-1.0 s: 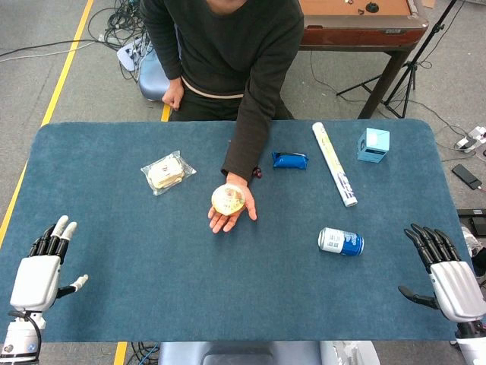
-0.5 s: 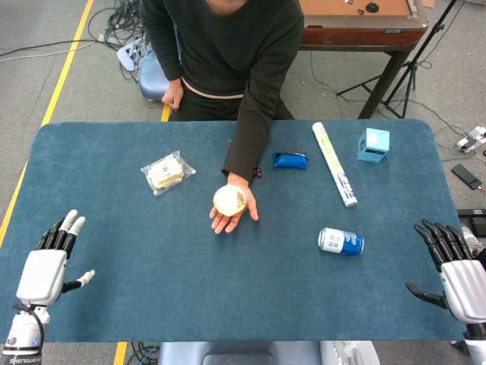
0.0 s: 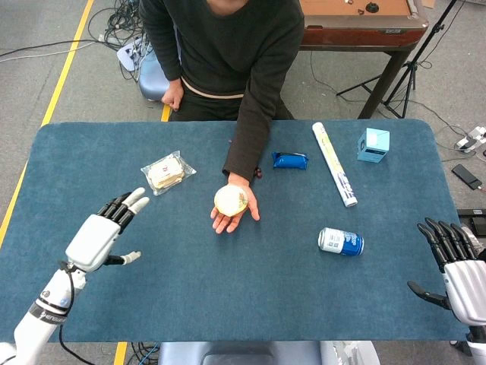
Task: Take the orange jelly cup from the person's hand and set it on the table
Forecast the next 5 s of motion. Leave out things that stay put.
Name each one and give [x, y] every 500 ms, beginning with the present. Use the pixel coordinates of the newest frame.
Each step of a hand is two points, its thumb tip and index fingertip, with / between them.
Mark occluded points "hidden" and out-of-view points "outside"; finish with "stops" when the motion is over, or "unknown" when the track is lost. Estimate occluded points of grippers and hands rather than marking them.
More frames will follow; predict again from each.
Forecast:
orange jelly cup: [231, 200] [232, 200] [232, 200] [232, 201] [234, 201] [233, 203] [206, 193] [183, 202] [181, 210] [179, 216] [179, 215]
left robot hand: [140, 254]/[148, 199] [194, 233]/[216, 182] [213, 218]/[235, 171] [219, 221]/[244, 178] [224, 221]/[246, 184] [226, 219]/[246, 187] [200, 210]/[219, 176] [178, 219]/[194, 185] [176, 226]/[195, 186] [161, 218]/[172, 172] [115, 233]/[112, 182]
right robot hand: [409, 283]/[418, 224] [409, 285]/[419, 227] [409, 286]/[418, 227] [414, 287]/[424, 229] [417, 288]/[429, 230] [419, 289]/[432, 230] [414, 287]/[424, 229] [409, 287]/[419, 228] [410, 287]/[421, 229] [412, 288]/[422, 230] [407, 287]/[415, 229]

